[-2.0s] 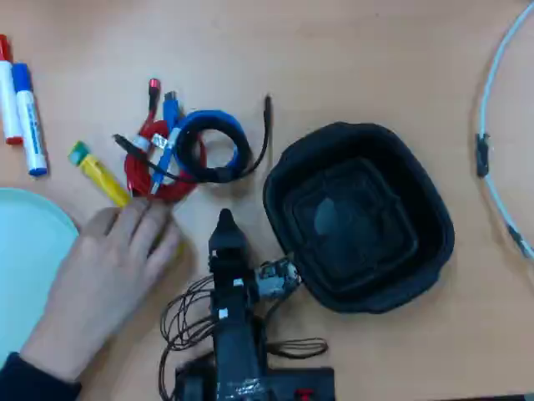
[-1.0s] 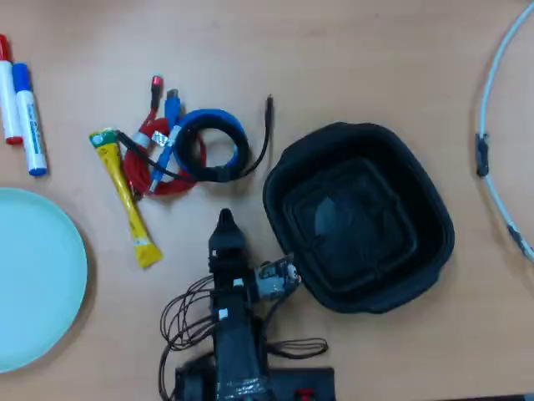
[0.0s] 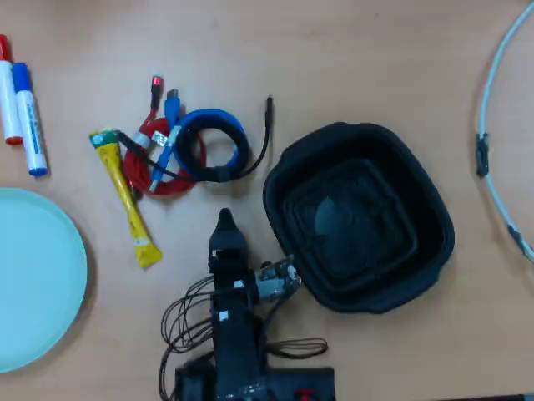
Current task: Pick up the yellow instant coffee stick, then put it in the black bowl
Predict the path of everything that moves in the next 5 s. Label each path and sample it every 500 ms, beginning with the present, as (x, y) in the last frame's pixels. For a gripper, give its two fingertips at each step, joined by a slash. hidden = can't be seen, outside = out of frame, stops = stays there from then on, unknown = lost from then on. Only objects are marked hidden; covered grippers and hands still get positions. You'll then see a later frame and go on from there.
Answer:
yellow instant coffee stick: (125, 197) (125, 197) (125, 197) (125, 197) (125, 197) (125, 199) (125, 204) (125, 206) (124, 211) (111, 218) (137, 202)
gripper: (222, 234)/(225, 270) (186, 177)/(197, 217) (137, 193)/(177, 211) (89, 217)/(133, 218) (91, 221)/(133, 216) (95, 214)/(136, 210) (115, 209)/(137, 214) (125, 219)/(127, 219) (124, 226)/(126, 226) (108, 233)/(109, 233) (108, 222)/(109, 222)

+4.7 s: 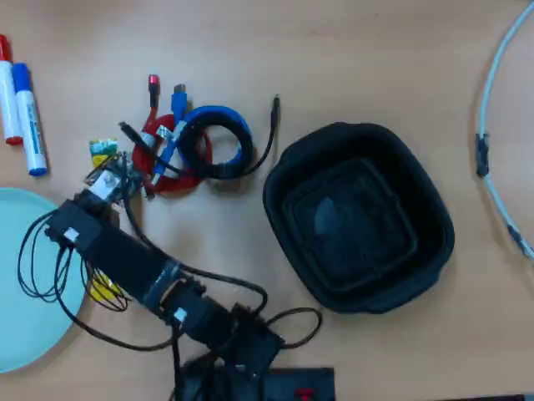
yellow instant coffee stick: (103, 221) (160, 189) (216, 158) (286, 145) (348, 175) (363, 191) (364, 195) (364, 197) (363, 201) (357, 215) (354, 223)
gripper: (102, 232)/(104, 232) (127, 205)/(128, 205) (201, 151)/(202, 152) (273, 152)/(274, 154) (333, 177)/(333, 179) (342, 192)/(341, 193) (339, 197)/(339, 197) (343, 175)/(334, 202) (345, 166)/(334, 196) (281, 177)/(276, 211) (238, 217)/(237, 249)

